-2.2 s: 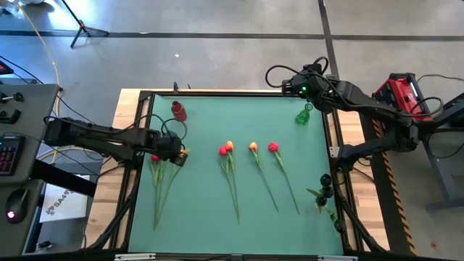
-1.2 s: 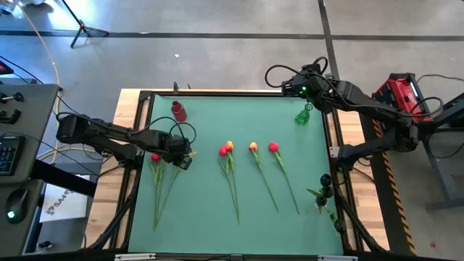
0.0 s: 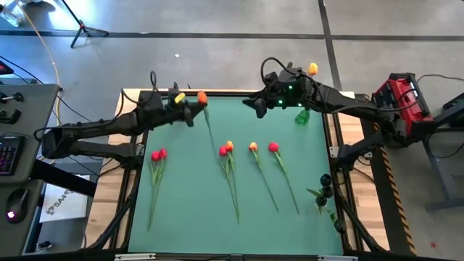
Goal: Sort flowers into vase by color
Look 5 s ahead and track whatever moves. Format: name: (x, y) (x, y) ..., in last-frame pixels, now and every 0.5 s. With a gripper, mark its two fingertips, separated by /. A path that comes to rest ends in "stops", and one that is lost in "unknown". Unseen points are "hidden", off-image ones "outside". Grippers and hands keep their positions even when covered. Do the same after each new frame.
orange tulip: (207, 120) (217, 113) (227, 113) (235, 113) (235, 113) (234, 113) (248, 105) (281, 87) (310, 74) (317, 77) (318, 80)
robot's left gripper: (207, 104)/(207, 104) (218, 94)/(218, 94) (233, 89)/(233, 89) (234, 95)/(234, 95) (234, 96)/(234, 96) (234, 97)/(234, 97) (235, 93)/(234, 95) (231, 86)/(230, 91) (231, 90)/(231, 94) stops
robot's right gripper: (243, 101)/(248, 97) (234, 112)/(237, 106) (232, 108)/(236, 103) (236, 118)/(238, 115) (235, 114)/(236, 113) (233, 113)/(234, 109) (233, 110)/(233, 110) (256, 88)/(256, 88) (310, 74)/(310, 74) (316, 75)/(316, 75) (318, 81)/(318, 81)

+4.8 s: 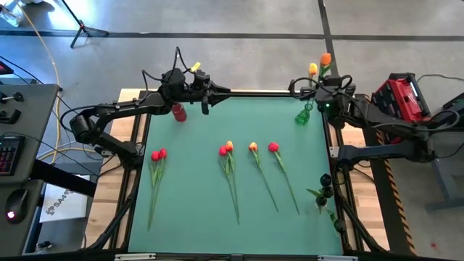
orange tulip: (320, 78) (315, 87) (312, 90) stops
orange tulip: (262, 172) (262, 172) (262, 172) (262, 172) (262, 172) (262, 172) (262, 172) (262, 169) (267, 165) (282, 137) (297, 109)
robot's left gripper: (231, 91)/(231, 95) (231, 91)/(231, 95) (231, 94)/(231, 97) (229, 101)/(229, 105) (226, 110)/(227, 113) (226, 112)/(227, 115) (226, 113)/(227, 116) (225, 113)/(226, 117) (223, 115)/(225, 118) stops
robot's right gripper: (320, 77)/(320, 77) (315, 84)/(317, 84) (312, 80)/(323, 81) (291, 84)/(300, 82) (259, 125)/(266, 120) (256, 158)/(261, 153) (255, 161)/(260, 156) (256, 154)/(258, 152) (258, 153)/(259, 152) (259, 133)/(259, 132) (288, 94)/(288, 94)

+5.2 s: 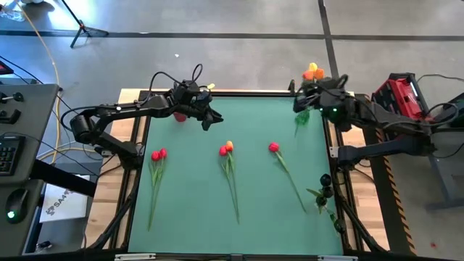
orange tulip: (303, 98) (314, 86) (302, 83) (301, 80) (300, 78) (300, 79) (303, 82) (306, 83) (304, 84) stops
robot's left gripper: (221, 117)/(223, 120) (221, 115)/(223, 118) (222, 113)/(224, 117) (222, 113)/(224, 116) (222, 112)/(224, 115) (221, 112)/(224, 115) (221, 112)/(224, 115) (221, 113)/(223, 116) (221, 113)/(223, 116) (226, 106)/(228, 109) (246, 84)/(248, 89)
robot's right gripper: (303, 84)/(303, 84) (317, 74)/(317, 74) (299, 71)/(299, 71) (302, 63)/(302, 63) (292, 66)/(292, 66) (293, 66)/(293, 66) (299, 72)/(300, 72) (302, 75)/(308, 73) (312, 80)/(319, 80) (321, 78)/(328, 78) (309, 91)/(313, 90)

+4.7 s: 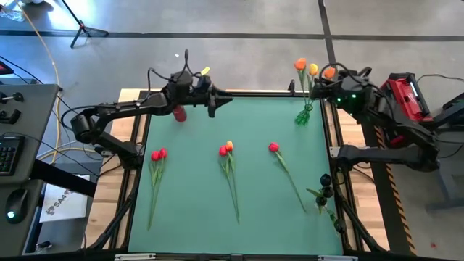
robot's left gripper: (232, 95)/(233, 99) (258, 73)/(260, 79) (283, 54)/(286, 60) (290, 59)/(292, 63) (294, 61)/(296, 65) (301, 78)/(301, 82) (300, 75)/(300, 79) (290, 75)/(290, 78) (277, 65)/(277, 67) (273, 65)/(273, 67) (269, 65)/(269, 68)
robot's right gripper: (315, 79)/(321, 79) (310, 100)/(314, 99) (312, 107)/(317, 105) (313, 107)/(317, 106) (313, 108)/(315, 108) (313, 107)/(314, 107) (308, 108)/(310, 108) (307, 99)/(310, 98) (298, 104)/(300, 102) (298, 95)/(301, 94) (301, 101)/(303, 101)

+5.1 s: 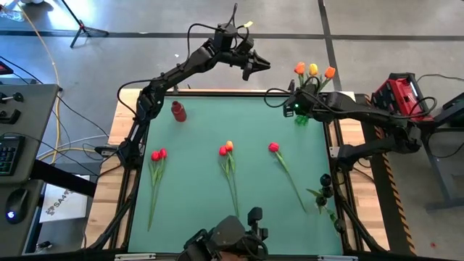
orange tulip: (303, 88) (304, 88) (309, 87) (315, 86) stops
robot's left gripper: (269, 65)/(269, 67) (269, 64)/(269, 66) (269, 66)/(269, 68) (265, 68)/(266, 70) (265, 70)/(266, 72) (268, 74)/(269, 76) (269, 74)/(269, 76) (269, 73)/(270, 75) stops
robot's right gripper: (298, 103)/(301, 103) (287, 94)/(290, 94) (307, 94)/(310, 94) (300, 98)/(302, 98) (320, 65)/(323, 65) (332, 53)/(335, 53) (327, 69)/(330, 69) (323, 55)/(326, 55) (322, 69)/(325, 69) (321, 61)/(324, 61) (315, 72)/(318, 71)

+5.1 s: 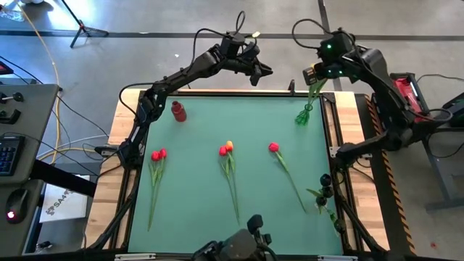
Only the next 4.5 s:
orange tulip: (233, 173) (233, 173) (233, 173) (233, 173) (233, 173) (233, 173) (237, 171) (235, 168) (256, 137) (269, 92)
red tulip: (229, 178) (229, 178) (229, 178) (229, 178) (229, 178) (229, 178) (229, 178) (217, 177) stops
robot's left gripper: (271, 70)/(272, 72) (251, 69)/(253, 71) (227, 93)/(229, 95) (236, 136)/(239, 137) (235, 156)/(240, 157) (229, 153)/(234, 154) (234, 152)/(237, 152) (240, 151)/(240, 151) (259, 124)/(259, 124) (268, 78)/(268, 78)
robot's right gripper: (316, 71)/(318, 70) (322, 60)/(324, 59) (307, 73)/(309, 72) (297, 80)/(299, 78) (296, 80)/(298, 78) (298, 84)/(299, 82) (298, 84)/(299, 82) (298, 84)/(300, 82) (298, 82)/(300, 80) (321, 59)/(324, 57)

